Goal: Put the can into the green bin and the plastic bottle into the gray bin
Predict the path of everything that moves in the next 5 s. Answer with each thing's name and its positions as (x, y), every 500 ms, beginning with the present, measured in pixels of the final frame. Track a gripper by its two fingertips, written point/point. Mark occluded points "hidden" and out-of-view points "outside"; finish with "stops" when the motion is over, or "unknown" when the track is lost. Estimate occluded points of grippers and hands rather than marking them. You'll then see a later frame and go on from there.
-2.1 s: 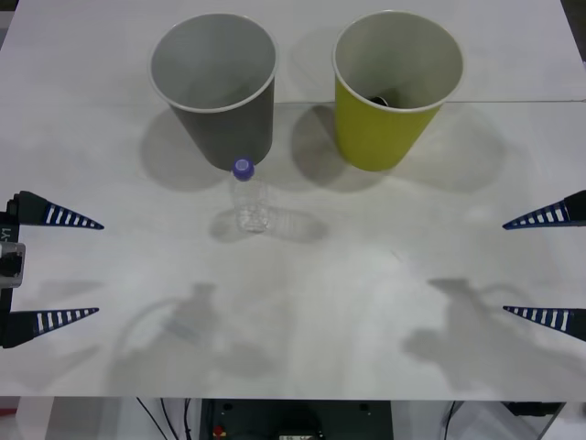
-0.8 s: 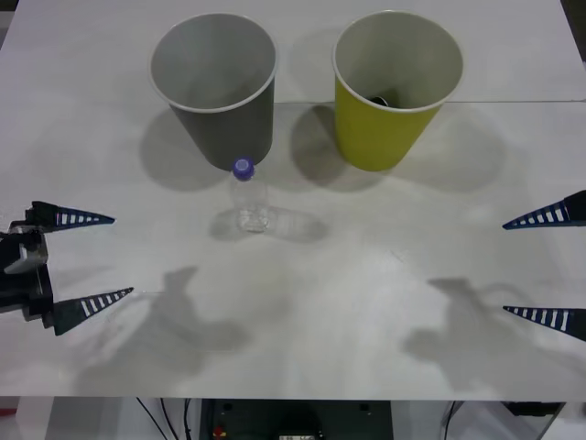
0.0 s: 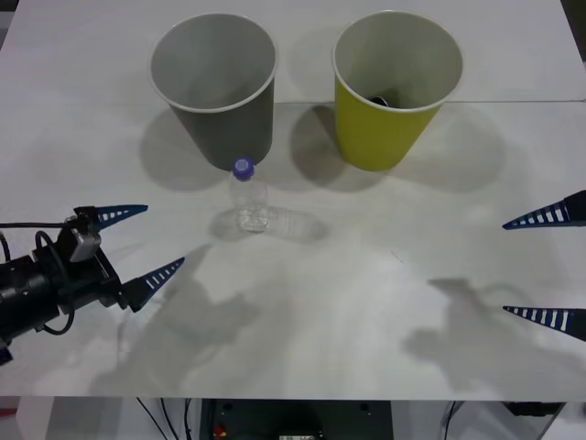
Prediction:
clear plastic bottle with purple cap: (249, 196) (249, 196) (249, 196) (249, 196) (249, 196) (250, 198) (247, 201) (242, 206) (232, 211) (210, 208) (172, 190)
robot's left gripper: (181, 258)/(146, 211) (211, 243)/(176, 201) (233, 237)/(198, 196) (253, 229)/(217, 189) (269, 221)/(234, 182) (278, 213)/(245, 177) (266, 199)/(260, 192) (262, 201)/(259, 197) (248, 211)/(245, 207) (232, 221)/(228, 216) (196, 203)/(191, 199)

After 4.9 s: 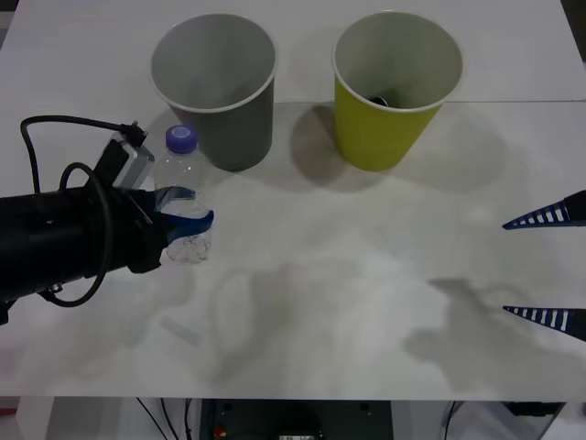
clear plastic bottle with purple cap: (184, 195) (143, 163) (113, 106) (105, 57) (143, 23) (171, 10) (189, 29) (204, 65) (209, 104) (211, 115) (213, 115)
robot's left gripper: (206, 209)/(202, 204) (155, 193)/(151, 190) (119, 143)/(114, 139) (119, 65)/(115, 62) (154, 7)/(150, 5) (194, 4)/(189, 2) (199, 7)/(187, 4) (199, 24)/(150, 6) (147, 72)/(106, 41) (112, 135)/(78, 89) (78, 210)/(60, 144)

